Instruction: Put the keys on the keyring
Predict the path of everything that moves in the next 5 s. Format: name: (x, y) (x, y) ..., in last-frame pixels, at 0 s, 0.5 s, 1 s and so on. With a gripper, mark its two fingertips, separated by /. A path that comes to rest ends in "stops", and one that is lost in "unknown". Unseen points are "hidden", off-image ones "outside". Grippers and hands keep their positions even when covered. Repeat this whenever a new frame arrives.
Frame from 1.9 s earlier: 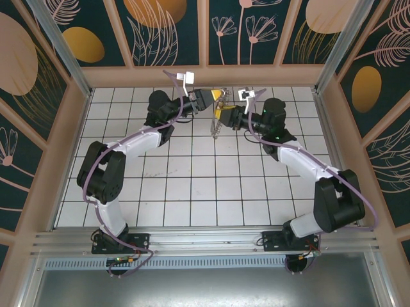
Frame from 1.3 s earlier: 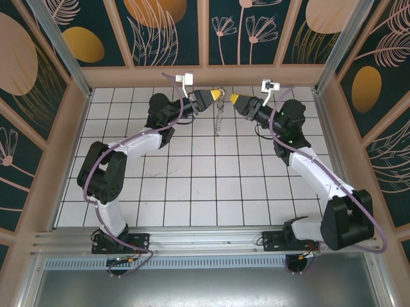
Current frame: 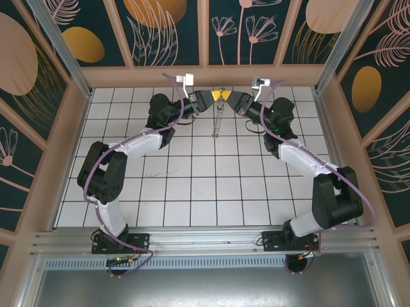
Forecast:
metal ring holder with keys: (218, 114) (219, 113) (222, 107) (220, 118) (220, 122) (217, 123) (218, 122) (221, 122) (223, 121) (223, 119) (223, 118)
robot's left gripper: (219, 92)/(219, 92) (219, 91)/(220, 92) (208, 83)/(211, 85) (214, 91)/(216, 93) (216, 95)/(218, 98) (219, 99)/(220, 100) (220, 99)/(220, 99) (222, 98)/(222, 98) (223, 94)/(223, 94) stops
robot's right gripper: (223, 92)/(224, 93) (224, 91)/(224, 91) (228, 89)/(228, 89) (225, 98)/(225, 98) (224, 98)/(224, 98) (223, 99)/(223, 99) (222, 99)/(222, 99) (233, 104)/(236, 103) (227, 114)/(231, 112) (222, 113)/(227, 109) (224, 111)/(226, 109)

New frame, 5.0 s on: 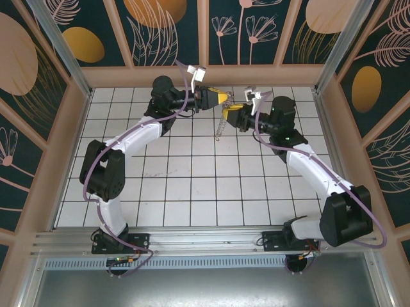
metal ring holder with keys: (223, 118) (222, 118) (222, 119) (223, 119) (224, 120) (224, 119) (224, 118) (225, 115) (226, 113) (223, 109) (218, 108)
robot's left gripper: (226, 96)/(226, 96) (226, 96)/(226, 96) (225, 99)/(225, 99) (225, 98)/(225, 98) (224, 99)/(224, 99) (225, 99)/(225, 99) (225, 98)/(225, 99) (225, 98)/(225, 98) (222, 100)/(224, 103) (204, 94)/(208, 96) (200, 93)/(205, 95)
robot's right gripper: (224, 111)/(226, 109) (223, 111)/(223, 111) (224, 114)/(224, 114) (229, 113)/(229, 113) (233, 109)/(233, 109) (233, 101)/(233, 101) (232, 100)/(232, 100) (235, 102)/(235, 102) (236, 97)/(236, 97) (227, 93)/(227, 93) (222, 108)/(222, 108)

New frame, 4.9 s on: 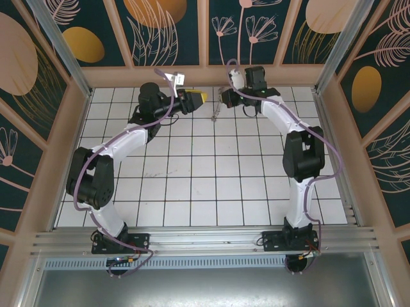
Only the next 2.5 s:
metal ring holder with keys: (218, 104) (215, 125) (216, 133) (217, 136) stops
robot's left gripper: (201, 93)/(205, 95) (199, 97)/(203, 98) (198, 100)/(203, 102) (193, 99)/(203, 102) (142, 115)/(165, 118) (106, 150)/(130, 145)
robot's right gripper: (222, 97)/(222, 97) (228, 137)/(228, 137) (225, 149)/(226, 149) (223, 139)/(238, 137) (277, 117)/(297, 123) (284, 136)/(305, 143)

